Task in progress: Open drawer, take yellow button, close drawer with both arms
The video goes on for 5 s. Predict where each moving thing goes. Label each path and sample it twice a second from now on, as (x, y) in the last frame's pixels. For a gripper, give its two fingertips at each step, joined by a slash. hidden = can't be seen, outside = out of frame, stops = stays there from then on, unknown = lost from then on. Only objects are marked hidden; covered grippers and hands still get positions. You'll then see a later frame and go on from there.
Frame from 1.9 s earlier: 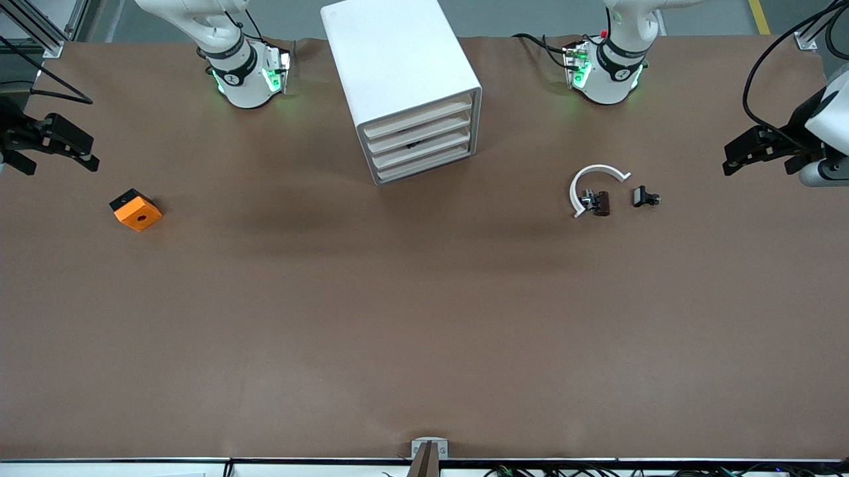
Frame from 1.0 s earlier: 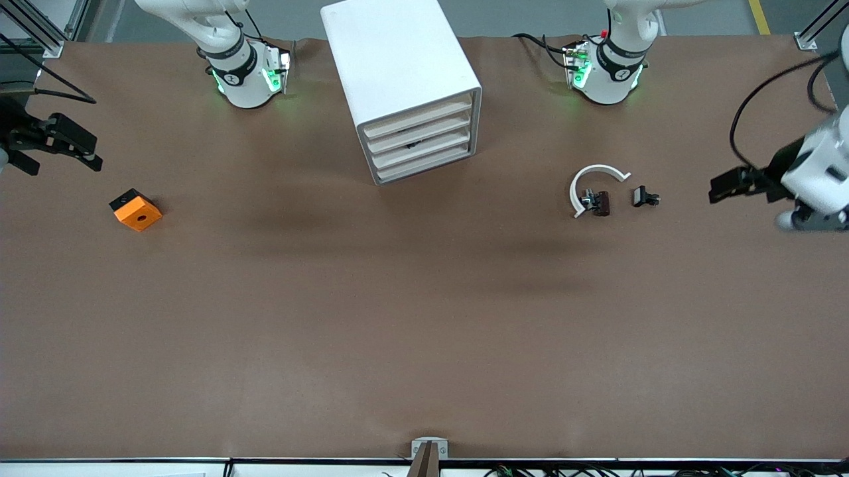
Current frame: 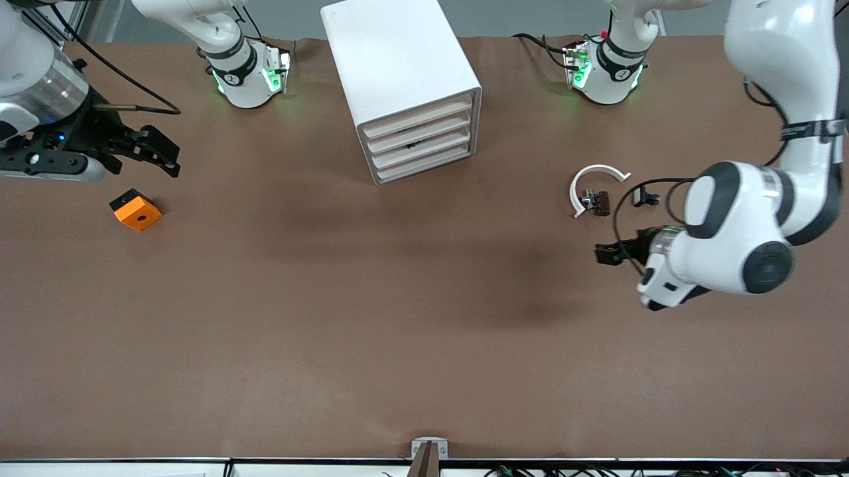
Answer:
white drawer: (403, 74) (403, 74) (403, 74) (403, 74) (403, 74) (403, 74) (403, 74) (403, 74) (413, 101) (424, 131) (431, 150)
robot's left gripper: (598, 248)/(635, 234) (521, 233)/(552, 209) (474, 210)/(486, 176) (452, 186)/(454, 151) (437, 157)/(436, 130) (424, 138)/(422, 119) (419, 125)/(417, 112) (416, 119)/(416, 114) (431, 148)/(430, 144) (449, 183)/(448, 178) (468, 215)/(464, 191)
robot's right gripper: (123, 169)/(176, 173) (163, 167)/(213, 176) (206, 147)/(249, 169) (227, 141)/(267, 167) (252, 138)/(292, 162) (285, 126)/(322, 153) (295, 126)/(331, 153) (298, 125)/(334, 152) (309, 122)/(343, 150) (333, 120)/(365, 150) (374, 121)/(400, 155)

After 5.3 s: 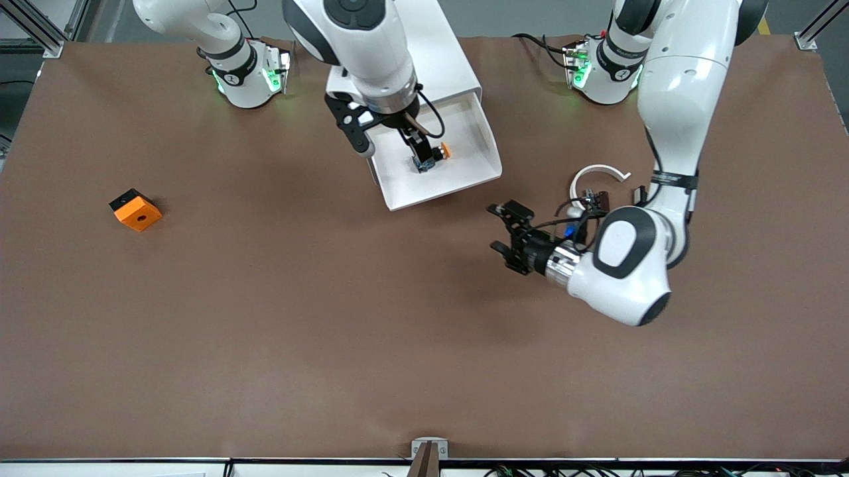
yellow push button with dark body: (430, 158) (430, 158) (430, 158) (430, 158) (430, 158) (430, 158) (430, 158) (387, 156) (288, 171) (182, 216) (147, 247)
robot's left gripper: (490, 241)/(487, 207) (545, 271)/(550, 232) (591, 283)/(604, 242) (622, 273)/(651, 241) (626, 256)/(667, 235) (624, 253)/(666, 235) (620, 251)/(661, 234) (599, 261)/(639, 245) (544, 274)/(581, 256) (514, 277)/(549, 257) (501, 275)/(535, 255)
robot's right gripper: (398, 122)/(421, 156) (407, 137)/(430, 169) (406, 144)/(429, 176) (406, 148)/(428, 180) (410, 154)/(428, 180) (418, 159)/(428, 173) (420, 160)/(430, 174) (371, 159)/(384, 174) (270, 180)/(289, 190) (164, 232)/(186, 234) (132, 269)/(152, 268)

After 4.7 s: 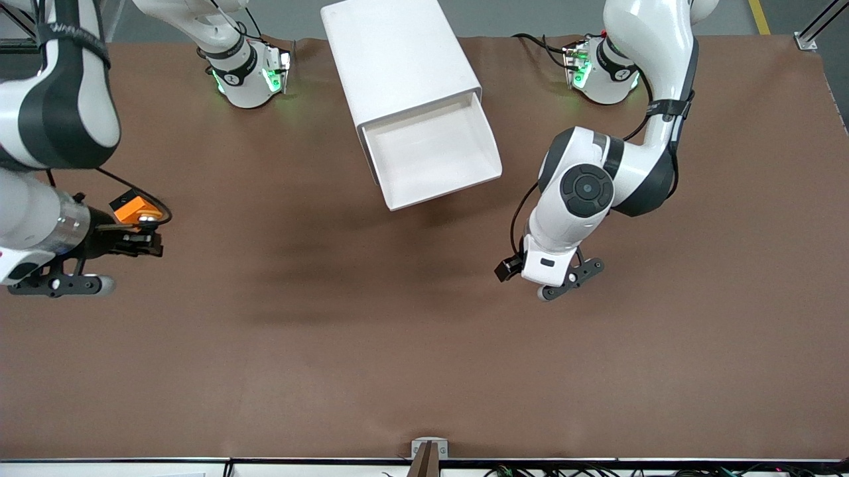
white drawer: (431, 150) (431, 150) (431, 150) (431, 150) (426, 135) (413, 99) (403, 74) stops
yellow push button with dark body: (146, 235) (148, 253) (145, 268) (149, 277) (156, 278) (163, 274) stops
robot's left gripper: (507, 276)/(542, 257) (502, 276)/(535, 256) (486, 269)/(519, 252) (448, 238)/(484, 228) (433, 196)/(470, 186) (411, 160)/(446, 150) (407, 140)/(442, 130) (409, 151)/(444, 139) (455, 230)/(490, 212) (550, 294)/(583, 269) (629, 309)/(662, 280)
robot's right gripper: (140, 250)/(161, 250) (134, 275)/(154, 274) (137, 285)/(156, 283) (140, 296)/(157, 294) (143, 293)/(160, 292) (154, 286)/(170, 286) (158, 286)/(173, 286) (157, 286)/(173, 286) (146, 285)/(180, 286) (138, 285)/(174, 285) (114, 273)/(155, 274)

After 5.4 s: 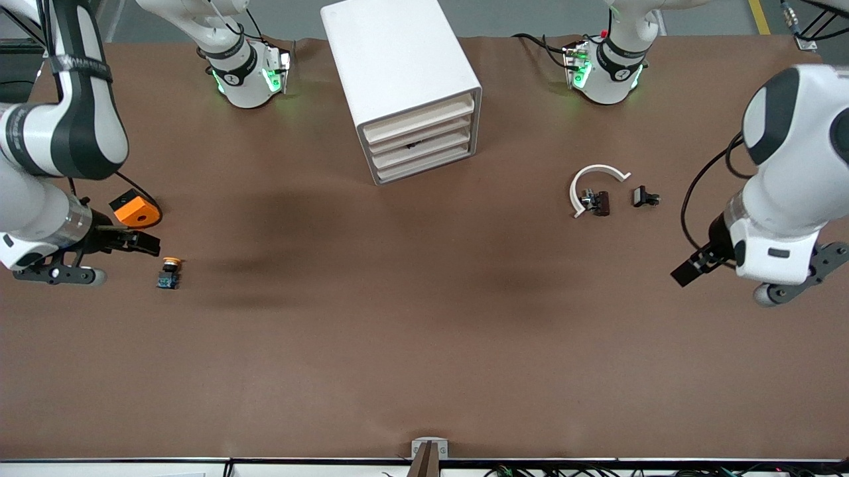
robot's left gripper: (680, 281)/(719, 253) (723, 236)/(770, 213) (754, 188)/(811, 178) (724, 175)/(781, 171) (709, 173)/(765, 171) (693, 159)/(749, 158) (699, 160)/(756, 158) (717, 162)/(775, 161) (725, 161)/(783, 160) stops
robot's right gripper: (112, 249)/(155, 252) (110, 219)/(159, 221) (100, 209)/(151, 212) (84, 189)/(136, 191) (68, 180)/(120, 184) (61, 176)/(114, 180) (52, 162)/(106, 167) (62, 161)/(116, 165) stops

